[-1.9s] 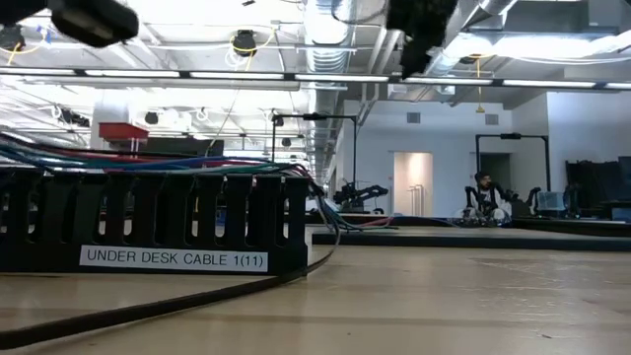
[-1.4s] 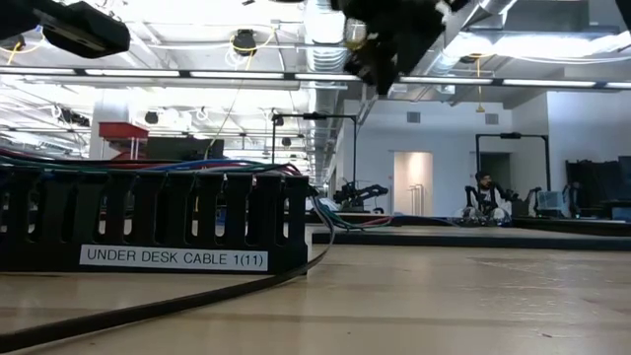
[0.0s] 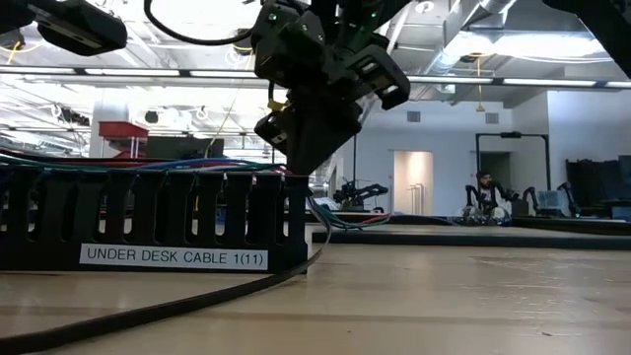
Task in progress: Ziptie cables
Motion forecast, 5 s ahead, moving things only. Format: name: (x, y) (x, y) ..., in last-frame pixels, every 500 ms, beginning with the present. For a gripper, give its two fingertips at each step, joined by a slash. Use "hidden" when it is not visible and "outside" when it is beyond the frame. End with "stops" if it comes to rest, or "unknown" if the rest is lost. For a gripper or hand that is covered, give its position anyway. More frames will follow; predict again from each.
multicoloured wire bundle: (192, 169) (192, 169) (197, 174) (225, 174) (248, 155) (267, 140) (270, 142) (289, 137) (295, 182) (294, 222) (300, 236)
long black zip tie: (207, 299) (211, 300) (320, 294) (329, 291) (316, 236) (323, 184) (409, 144) (388, 223) (372, 293) (415, 298) (462, 299)
long flat black duct cover: (478, 241) (478, 241) (481, 241) (493, 244) stops
right gripper: (301, 178)/(294, 175) (315, 173)/(296, 175) (322, 244)/(308, 231) (328, 238)/(319, 227) (332, 217)/(320, 208) (332, 199)/(318, 191) (317, 194)/(309, 186) (338, 192)/(329, 183) (375, 238)/(363, 230) (467, 253)/(420, 262) (597, 227)/(496, 264)

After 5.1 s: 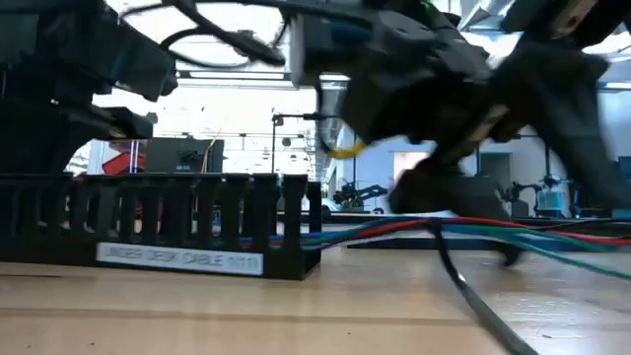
multicoloured wire bundle: (301, 239) (292, 240) (283, 241) (278, 242) (278, 242) (278, 242) (278, 242) (278, 242) (274, 240) (258, 235) (258, 235)
long black zip tie: (471, 299) (412, 301) (353, 303) (317, 304) (317, 304) (317, 304) (317, 304) (317, 304) (325, 304) (358, 304) (357, 304)
left gripper: (20, 227)/(28, 223) outside outside outside (57, 137)/(67, 133) (120, 88)/(131, 82) outside outside (63, 168)/(104, 144) (134, 266)/(146, 248) (161, 239)/(173, 229)
right gripper: (623, 222)/(511, 264) (553, 163)/(475, 179) (482, 104)/(439, 94) (446, 69)/(422, 43) (456, 69)/(428, 42) outside outside (521, 16)/(509, 6) outside outside (533, 51)/(472, 43)

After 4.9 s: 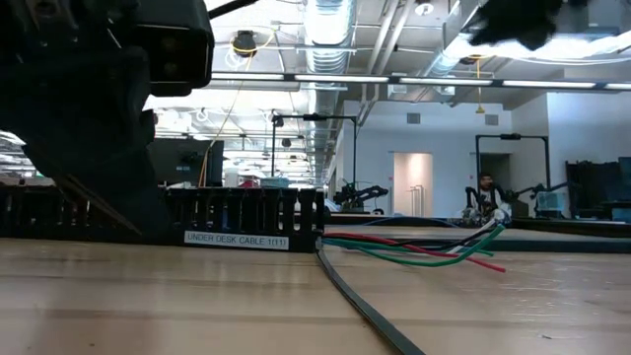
left gripper: (160, 240)/(172, 230) (168, 236)/(180, 227) (177, 233)/(187, 223) (187, 228)/(196, 219) (193, 225)/(202, 216) (185, 234)/(194, 224) (186, 225)/(196, 213) (199, 193)/(209, 183) (210, 164)/(221, 154) (200, 168)/(211, 158) (202, 163)/(212, 154)
right gripper: (532, 49)/(470, 42) (539, 61)/(480, 47) (545, 72)/(491, 52) (547, 85)/(495, 56) (531, 93)/(487, 56) (491, 81)/(487, 48) (454, 98)/(468, 71) (418, 147)/(427, 130) (385, 196)/(388, 189) (388, 242)/(378, 235) (389, 243)/(379, 235)

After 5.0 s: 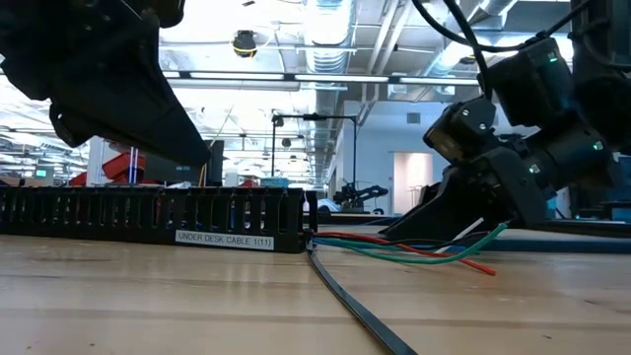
left gripper: (199, 168)/(209, 159) (240, 100)/(246, 93) (248, 121)/(255, 113) (256, 142)/(264, 134) (262, 159)/(271, 151) (260, 160)/(269, 152) (271, 140)/(279, 132) (311, 91)/(324, 73) (294, 65)/(320, 42) (260, 92)/(312, 63) (285, 125)/(317, 92)
right gripper: (388, 243)/(379, 235) (390, 242)/(381, 233) (412, 244)/(401, 234) (434, 247)/(421, 235) (450, 248)/(437, 236) (444, 248)/(432, 237) stops

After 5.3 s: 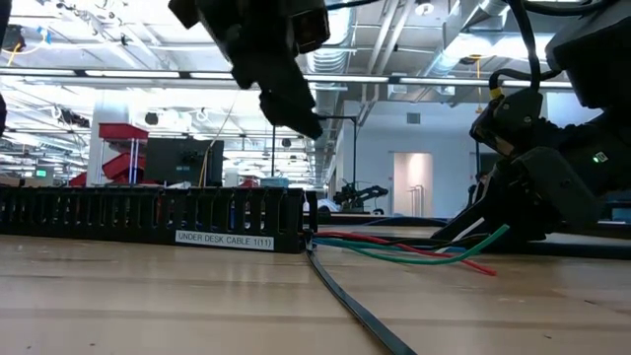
long black zip tie: (350, 303) (350, 303) (350, 303) (350, 303) (348, 303) (344, 303) (334, 300) (331, 298) (339, 297) (348, 299) (349, 303)
left gripper: (315, 139)/(314, 106) (300, 171)/(299, 138) (306, 167)/(311, 159) (300, 181)/(301, 173) (289, 196)/(292, 188) (266, 211)/(291, 199) (245, 218)/(282, 200) (242, 218)/(278, 199) (265, 206)/(283, 196) (287, 195)/(290, 190) (291, 199)/(294, 193)
right gripper: (442, 248)/(430, 238) (441, 248)/(429, 238) (441, 248)/(429, 238) (440, 248)/(428, 238) (438, 248)/(427, 237) (437, 248)/(426, 237) (436, 248)/(425, 237) (433, 247)/(422, 237) (427, 247)/(416, 237) (423, 246)/(413, 237) (420, 245)/(409, 237)

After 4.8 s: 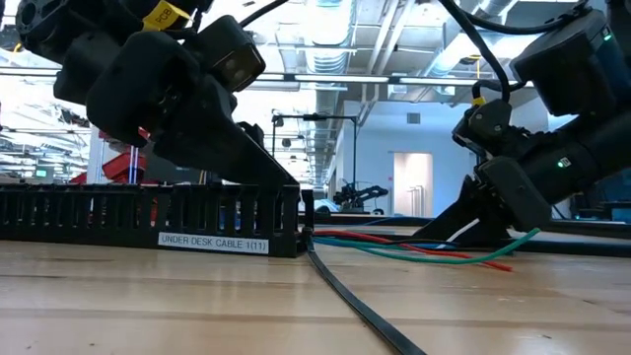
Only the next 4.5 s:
black slotted cable duct: (150, 218) (144, 220) (120, 223) (136, 221) (151, 218) (154, 217) (154, 216) (154, 215) (148, 216) (147, 214)
multicoloured wire bundle: (262, 235) (263, 239) (251, 248) (256, 242) (260, 236) (256, 234) (250, 232) (246, 231) stops
long black zip tie: (355, 302) (339, 304) (274, 307) (309, 304) (345, 302) (348, 301) (343, 300) (332, 299) (319, 298) (320, 297)
left gripper: (298, 190)/(295, 187) (282, 213)/(294, 202) (202, 240)/(248, 205) (253, 232)/(281, 209) (303, 224)/(314, 212) (312, 223)/(322, 214) (311, 224)/(324, 216) (317, 222)/(327, 214) (276, 210)/(290, 203) (249, 206)/(265, 198)
right gripper: (421, 246)/(410, 237) (419, 245)/(408, 237) (412, 245)/(402, 237) (410, 244)/(400, 236) (408, 244)/(398, 236) (406, 243)/(396, 235) (404, 243)/(395, 235) (403, 243)/(394, 235) stops

